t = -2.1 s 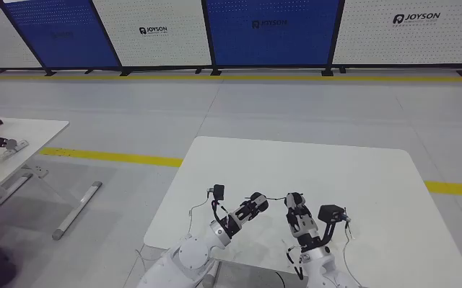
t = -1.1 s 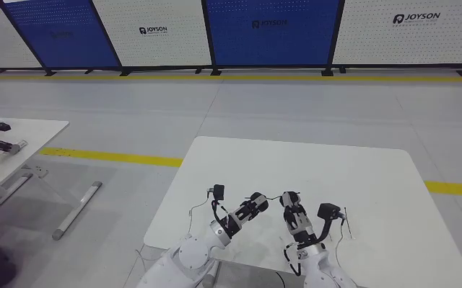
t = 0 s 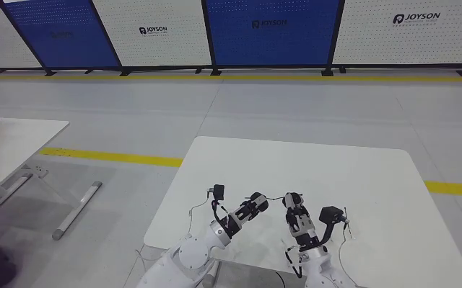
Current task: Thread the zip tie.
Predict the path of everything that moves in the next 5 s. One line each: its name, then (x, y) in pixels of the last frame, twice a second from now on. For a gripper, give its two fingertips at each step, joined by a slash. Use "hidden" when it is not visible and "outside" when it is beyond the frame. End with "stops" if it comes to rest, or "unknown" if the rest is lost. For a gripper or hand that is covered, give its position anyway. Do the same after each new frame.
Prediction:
black zip tie: (260, 198) (260, 198) (253, 194) stops
robot's left gripper: (266, 195)/(266, 195) (266, 195)/(266, 195) (258, 190)/(258, 190) stops
robot's right gripper: (286, 193)/(286, 193) (286, 193)/(286, 193) (286, 193)/(286, 193) (281, 191)/(282, 191) (281, 191)/(282, 191) (280, 191)/(280, 191) (280, 192)/(280, 192) (280, 192)/(280, 192) (280, 192)/(281, 192) (278, 191)/(279, 191) (276, 193)/(276, 193)

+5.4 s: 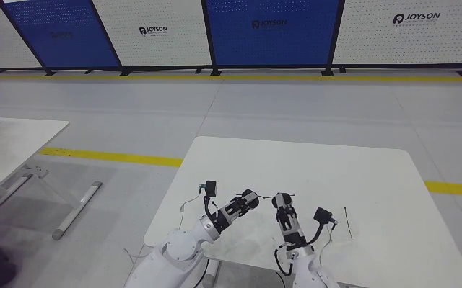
robot's right gripper: (277, 193)/(277, 193) (277, 193)/(277, 193) (271, 193)/(271, 193) (275, 193)/(275, 193) (273, 192)/(276, 195) (275, 195)/(275, 195) (272, 195)/(272, 195) (266, 195)/(266, 195) stops

